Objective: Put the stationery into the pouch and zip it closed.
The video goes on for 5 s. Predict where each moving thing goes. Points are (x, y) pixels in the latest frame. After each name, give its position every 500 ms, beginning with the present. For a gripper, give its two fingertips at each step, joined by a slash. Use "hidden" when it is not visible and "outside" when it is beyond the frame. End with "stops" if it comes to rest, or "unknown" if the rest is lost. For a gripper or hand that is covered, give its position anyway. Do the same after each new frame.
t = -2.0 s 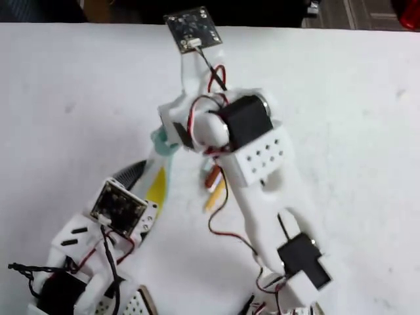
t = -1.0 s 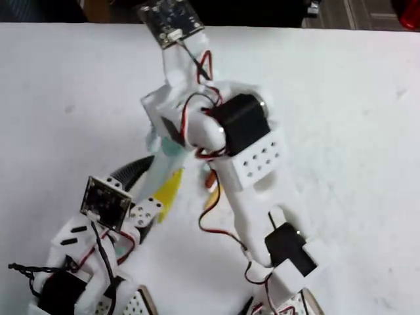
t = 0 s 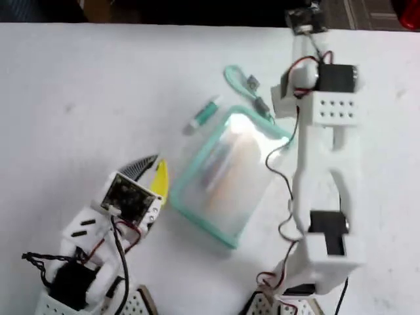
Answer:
translucent teal zipper pouch: (230, 174) (230, 175) (231, 179) (229, 181) (222, 179) (209, 178) (189, 207) (179, 203) (176, 186) (178, 167) (174, 165)
left gripper: (159, 154)/(164, 158) (161, 155)/(166, 158) (163, 155)/(168, 158) (162, 155)/(174, 161) (162, 155)/(183, 165) (160, 152)/(182, 162) (146, 142)/(170, 150) (96, 154)/(125, 157) (100, 166)/(140, 184) (95, 160)/(140, 176) (82, 166)/(134, 173)
right gripper: (273, 107)/(292, 99) (260, 111)/(278, 106) (253, 115)/(269, 112) (257, 107)/(265, 104) (248, 85)/(255, 82) (222, 74)/(230, 69) (179, 109)/(190, 100) (148, 120)/(163, 107) (107, 121)/(124, 107) (98, 109)/(115, 94) (99, 107)/(115, 93)

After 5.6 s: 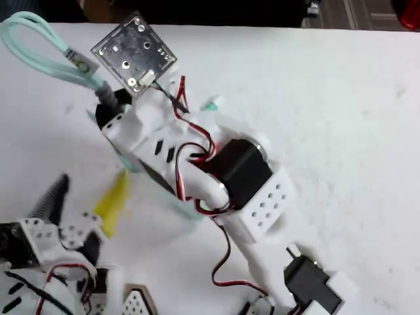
translucent teal zipper pouch: (169, 162) (169, 162) (169, 162) (149, 169) (139, 176) (135, 175) (130, 171) (126, 168) (125, 161) stops
left gripper: (66, 173)/(125, 169) (113, 164)/(164, 187) (119, 154)/(162, 176) (95, 149)/(143, 152) (100, 150)/(144, 154) (108, 161)/(139, 160) (110, 160)/(130, 157) (113, 159)/(124, 157) stops
right gripper: (100, 104)/(115, 92) (100, 105)/(114, 92) (97, 106)/(112, 94) (111, 95)/(126, 83) (115, 107)/(130, 95) (115, 102)/(129, 91) (112, 87)/(126, 77) (112, 69)/(127, 60) (130, 51)/(144, 44) (136, 40)/(150, 35) (147, 43)/(166, 38)

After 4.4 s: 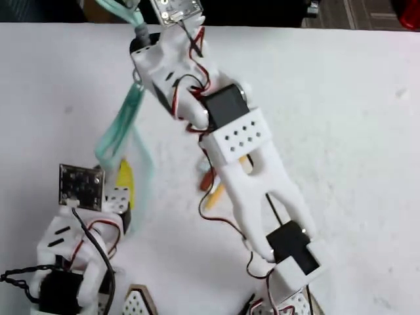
translucent teal zipper pouch: (125, 159) (125, 159) (125, 158) (133, 154) stops
yellow pen: (229, 177) (229, 177) (229, 177) (229, 177) (229, 177) (229, 177) (229, 177) (230, 179) (234, 167) (239, 133) (235, 108)
left gripper: (114, 159)/(123, 157) (114, 159)/(123, 157) (114, 159)/(123, 158) (119, 158)/(152, 161) stops
right gripper: (135, 40)/(150, 34) (137, 42)/(151, 37) (188, 47)/(226, 43) (226, 109)/(251, 103) (245, 134)/(264, 133) (248, 142)/(264, 142) (244, 147)/(260, 149) (242, 149)/(255, 152) (250, 137)/(259, 140) (250, 107)/(260, 108) (241, 79)/(251, 78)

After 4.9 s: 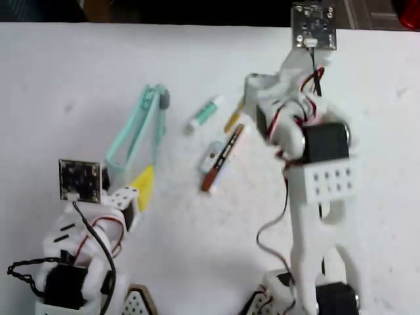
translucent teal zipper pouch: (134, 153) (134, 153) (146, 153) (147, 154) (146, 153) (146, 150) (146, 147) stops
yellow pen: (243, 107) (206, 113) (153, 100) (132, 110) hidden hidden hidden hidden hidden hidden hidden
pale lavender pen: (229, 160) (229, 160) hidden hidden hidden hidden (229, 160) (230, 160) (234, 162) (237, 165) (243, 139)
left gripper: (119, 159)/(152, 163) (119, 159)/(152, 163) (130, 163)/(163, 168) (131, 163)/(164, 169) (129, 162)/(161, 167) (126, 160)/(159, 165) (124, 158)/(156, 163) stops
right gripper: (251, 83)/(261, 83) (201, 63)/(211, 60) (135, 39)/(144, 33) (108, 52)/(117, 47) (129, 93)/(170, 66) (178, 109)/(209, 96) (228, 125)/(248, 125) (238, 133)/(254, 135) (241, 134)/(253, 136) (244, 135)/(253, 136) (251, 101)/(260, 102)

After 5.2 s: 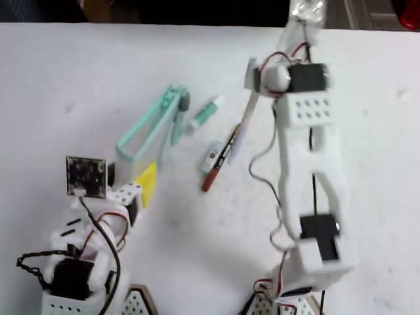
pale lavender pen: (247, 120) (240, 77) (186, 81) (154, 83) hidden hidden hidden hidden hidden hidden hidden
brown and black marker: (222, 158) (222, 158) (222, 158) (222, 158) (222, 158) (222, 158) (222, 158) (222, 158) (221, 157) (229, 137) (249, 114)
right gripper: (256, 78)/(265, 79) (257, 26)/(273, 27) (194, 29)/(210, 26) (170, 42)/(187, 38) (203, 72)/(222, 70) (237, 102)/(257, 102) (236, 120)/(255, 122) (231, 126)/(246, 128) (231, 124)/(242, 126) (239, 100)/(248, 102) (263, 67)/(274, 70)

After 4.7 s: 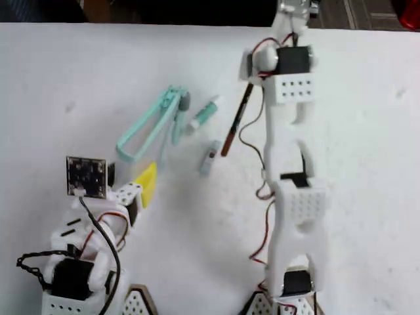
brown and black marker: (238, 117) (257, 112) (232, 120) (209, 94) (185, 68) (168, 73) (156, 97) hidden hidden hidden hidden
right gripper: (249, 79)/(258, 81) (273, 60)/(284, 62) (250, 73)/(262, 72) (226, 47)/(239, 44) (202, 20)/(215, 16) (182, 25)/(195, 21) (163, 52)/(176, 48) (176, 87)/(194, 83) (205, 125)/(228, 122) (211, 148)/(227, 149) (212, 149)/(224, 154)

